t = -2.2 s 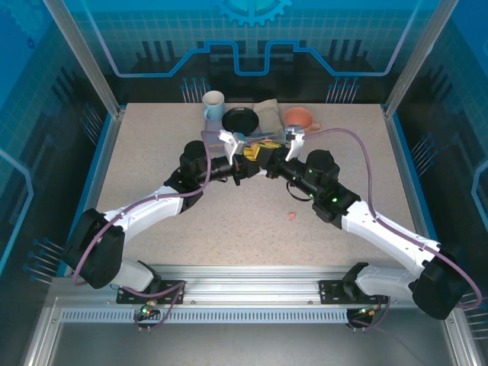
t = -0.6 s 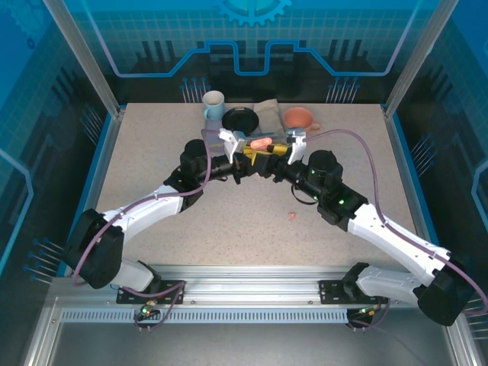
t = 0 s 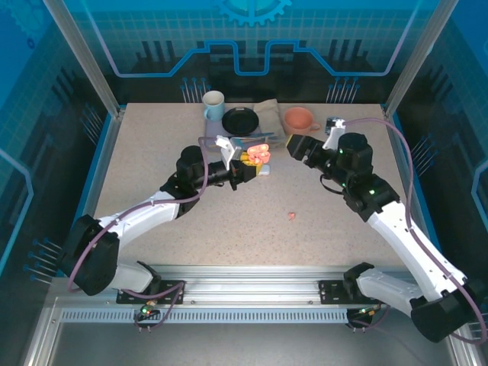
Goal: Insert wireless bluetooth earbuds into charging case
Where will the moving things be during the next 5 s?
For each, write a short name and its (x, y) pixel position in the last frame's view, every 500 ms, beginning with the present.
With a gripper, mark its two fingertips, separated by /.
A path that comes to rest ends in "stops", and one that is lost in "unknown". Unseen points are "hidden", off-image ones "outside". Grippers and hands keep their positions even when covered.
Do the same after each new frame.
robot's right gripper: (291, 136)/(304, 142) (269, 165)/(279, 164) (265, 164)/(270, 163) (260, 160)/(263, 160) (258, 150)/(261, 150) (263, 164)/(265, 164) (256, 165)/(258, 165) (255, 156)/(256, 156) (259, 150)/(259, 150) (263, 159)/(263, 159) (259, 160)/(259, 160)

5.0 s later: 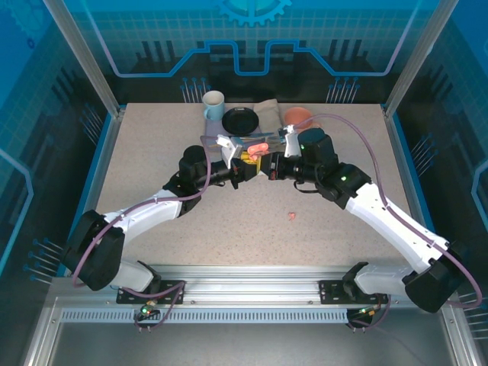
pink charging case: (258, 153) (259, 153) (259, 153) (258, 154) (258, 154) (258, 156) (258, 156) (257, 155) (256, 155) (251, 157) (245, 160)
pink earbud: (254, 157) (254, 157) (254, 157) (253, 158) (253, 158) (253, 159) hidden hidden (251, 159) (247, 161) (240, 164)
robot's left gripper: (260, 155)/(263, 160) (260, 156)/(263, 160) (260, 157)/(263, 161) (260, 158)/(263, 163) (260, 158)/(262, 163) (259, 159)/(262, 164) (259, 159)/(262, 164) (259, 159)/(261, 164) (258, 158)/(261, 163) (247, 161)/(250, 166) (242, 165)/(245, 170)
robot's right gripper: (259, 160)/(259, 160) (258, 155)/(258, 155) (257, 151)/(257, 151) (255, 153)/(255, 153) (261, 145)/(268, 146) (252, 156)/(258, 157) (247, 160)/(253, 161) (252, 158)/(258, 160) (256, 156)/(262, 157) (287, 184)/(306, 189) (288, 211)/(306, 213)

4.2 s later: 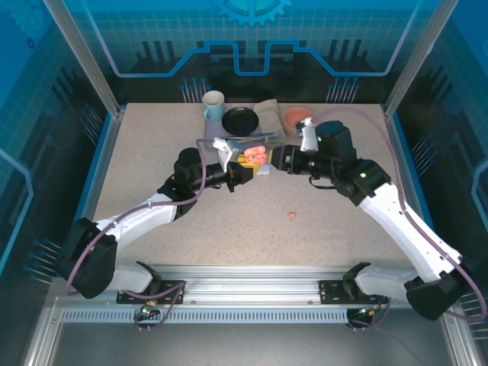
pink charging case: (255, 155) (249, 158) (242, 162) (239, 163) (238, 163) (238, 163) (238, 163) (239, 163) (241, 163) (244, 155) (246, 151)
pink earbud: (251, 159) (244, 162) (238, 166) (234, 167) (234, 167) (234, 167) (234, 167) (235, 167) (236, 166) (240, 158) (241, 154)
robot's left gripper: (256, 158)/(259, 163) (245, 164)/(248, 169) (241, 165)/(244, 170) (239, 166)/(242, 170) (239, 166)/(242, 170) (239, 165)/(242, 170) (239, 165)/(242, 170) (239, 165)/(242, 170) (242, 166)/(245, 171) (246, 157)/(249, 162) (248, 153)/(251, 157)
robot's right gripper: (272, 153)/(280, 155) (289, 198)/(310, 202) (286, 211)/(303, 213) (288, 212)/(301, 214) (288, 213)/(298, 214) (290, 213)/(297, 214) (295, 213)/(301, 215) (295, 199)/(301, 201) (287, 148)/(293, 150) (262, 132)/(267, 130) (252, 138)/(257, 136)

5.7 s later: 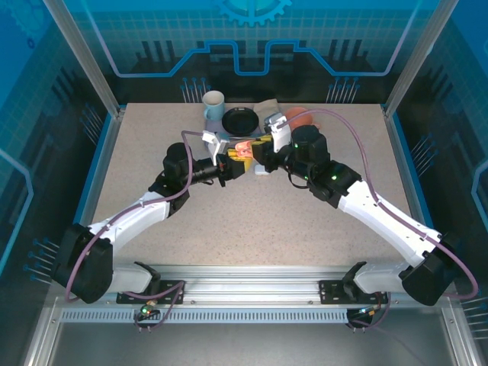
pink charging case: (246, 150) (246, 151) (247, 151) (247, 152) (251, 156) (255, 159) (258, 158) (260, 166) (260, 183) (259, 197) (258, 197)
pink earbud: (242, 153) (242, 154) (242, 154) (242, 155) (246, 158) (250, 161) hidden hidden hidden hidden hidden
pink earbud: hidden (252, 153) (252, 153) (252, 153) (256, 156) (260, 163) hidden hidden hidden hidden hidden
robot's left gripper: (248, 153)/(251, 157) (248, 153)/(251, 157) (248, 154)/(251, 158) (248, 154)/(251, 158) (252, 160)/(254, 165) (256, 159)/(258, 164) (261, 158)/(262, 162) (261, 168)/(263, 170) (265, 194)/(268, 193) (257, 197)/(274, 193) (223, 181)/(246, 178)
robot's right gripper: (254, 142)/(258, 140) (254, 142)/(258, 141) (252, 149)/(256, 147) (260, 133)/(275, 129) (249, 130)/(261, 132) (244, 151)/(252, 152) (254, 150)/(261, 148) (284, 154)/(297, 157) (300, 167)/(313, 173) (302, 166)/(317, 173) (318, 160)/(342, 173)

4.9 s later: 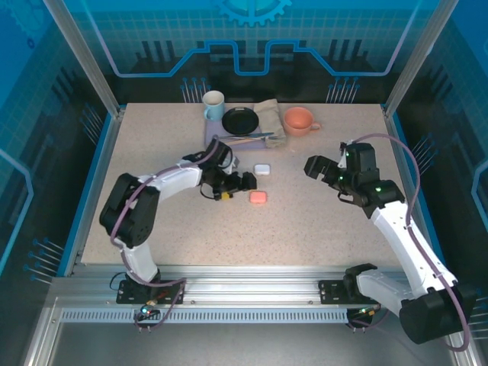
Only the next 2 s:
robot's left gripper: (233, 193)/(254, 188) (188, 155)/(215, 163) (158, 175)/(184, 177) (165, 171)/(189, 174) (164, 170)/(188, 172)
robot's right gripper: (312, 163)/(335, 176) (334, 172)/(362, 180) (327, 171)/(354, 173) (320, 170)/(346, 168) (315, 172)/(341, 170)

